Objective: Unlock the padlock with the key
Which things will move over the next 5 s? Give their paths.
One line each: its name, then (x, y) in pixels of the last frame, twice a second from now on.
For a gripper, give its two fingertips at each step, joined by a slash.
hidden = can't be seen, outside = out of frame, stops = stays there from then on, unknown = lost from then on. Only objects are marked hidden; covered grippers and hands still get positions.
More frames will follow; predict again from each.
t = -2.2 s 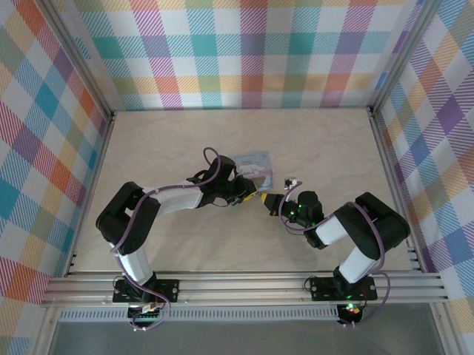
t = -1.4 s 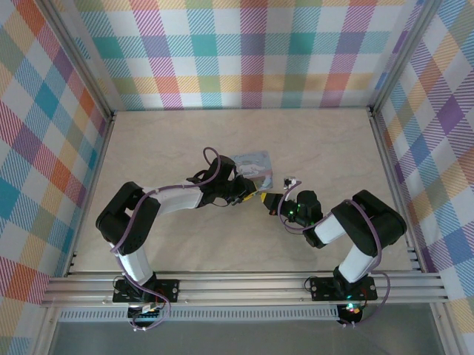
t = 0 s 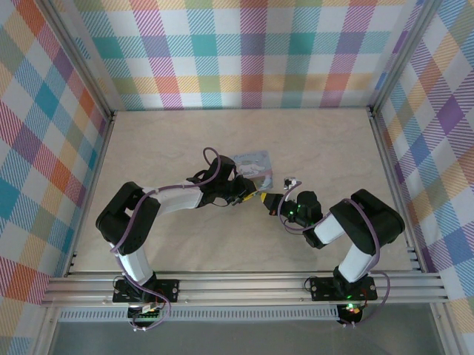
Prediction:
small metal key: (259, 193) (260, 192) (260, 192) (258, 191) (263, 188) (267, 185) (269, 183) (266, 172) (257, 169) (256, 171) (259, 178)
robot's left gripper: (253, 193)/(256, 191) (253, 193)/(256, 191) (253, 193)/(256, 190) (253, 192)/(256, 190) (252, 191)/(255, 189) (247, 196)/(250, 194) (236, 196)/(249, 189) (245, 165)/(253, 156) (255, 166)/(260, 160) (258, 165)/(258, 165) (257, 161)/(257, 161)
robot's right gripper: (263, 194)/(263, 194) (263, 194)/(263, 194) (263, 193)/(263, 193) (262, 192)/(262, 192) (266, 191)/(266, 191) (272, 187)/(272, 187) (273, 184)/(273, 184) (269, 173)/(269, 173) (260, 171)/(261, 171) (260, 172)/(260, 172) (270, 178)/(275, 177)

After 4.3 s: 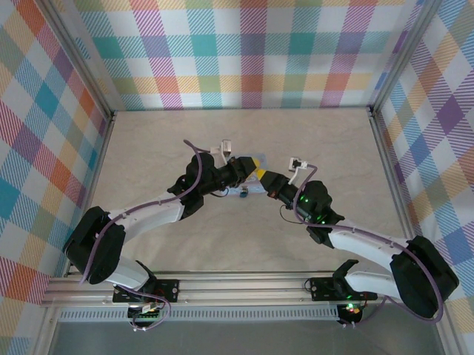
small metal key: (255, 168) (258, 175) (261, 182) (256, 181) (253, 182) (253, 183) (255, 177) (255, 170) (254, 170) (252, 173) (252, 174)
robot's left gripper: (258, 165)/(259, 163) (256, 165)/(256, 165) (258, 170)/(258, 170) (259, 174)/(259, 174) (259, 174)/(259, 174) (258, 176)/(260, 176) (226, 176)/(238, 174) (221, 197)/(233, 190) (228, 192)/(241, 186) (226, 181)/(239, 177) (230, 196)/(243, 195)
robot's right gripper: (259, 171)/(259, 171) (262, 177)/(266, 177) (265, 183)/(268, 179) (254, 185)/(256, 182) (254, 183)/(254, 182) (254, 184)/(254, 184) (261, 183)/(261, 183) (255, 167)/(255, 167) (257, 172)/(257, 172) (255, 177)/(255, 177) (255, 176)/(255, 177)

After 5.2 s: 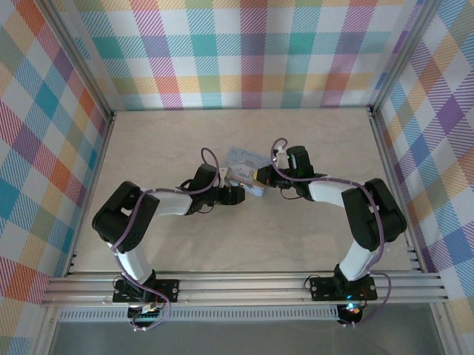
robot's left gripper: (231, 194)/(244, 195) (236, 190)/(246, 192) (239, 189)/(247, 191) (242, 189)/(247, 190) (243, 191)/(248, 191) (248, 190)/(252, 189) stops
robot's right gripper: (255, 177)/(255, 177) (255, 176)/(255, 176) (255, 176)/(255, 176) (255, 176)/(256, 176) (265, 173)/(266, 173) (264, 206)/(264, 206) (257, 203)/(257, 203) (256, 200)/(256, 200) (255, 199)/(255, 199) stops

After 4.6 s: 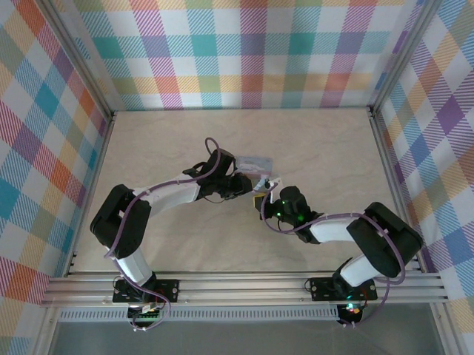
robot's left gripper: (248, 191)/(252, 190) (247, 190)/(251, 189) (247, 190)/(251, 188) (247, 189)/(251, 188) (247, 189)/(251, 188) (247, 189)/(251, 188) (247, 189)/(251, 188) (248, 190)/(251, 189) (249, 190)/(253, 188) (247, 195)/(251, 193) (237, 197)/(246, 192)

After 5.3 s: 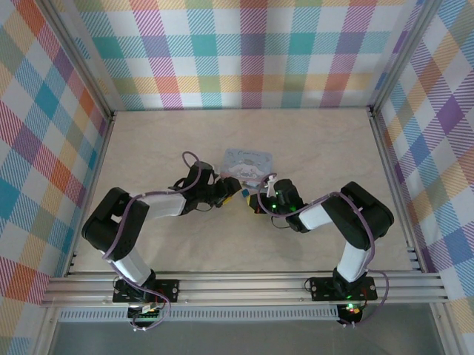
robot's left gripper: (232, 196)/(240, 188) (237, 194)/(242, 186) (242, 195)/(245, 189) (245, 191)/(247, 188) stops
robot's right gripper: (249, 199)/(249, 199) (247, 199)/(247, 199) (246, 198)/(246, 198) (247, 197)/(247, 197) (245, 194)/(246, 194) (246, 193)/(248, 195) (255, 187)/(266, 185) (248, 207)/(255, 192) (250, 206)/(254, 195) (249, 200)/(251, 195) (249, 195)/(250, 195)

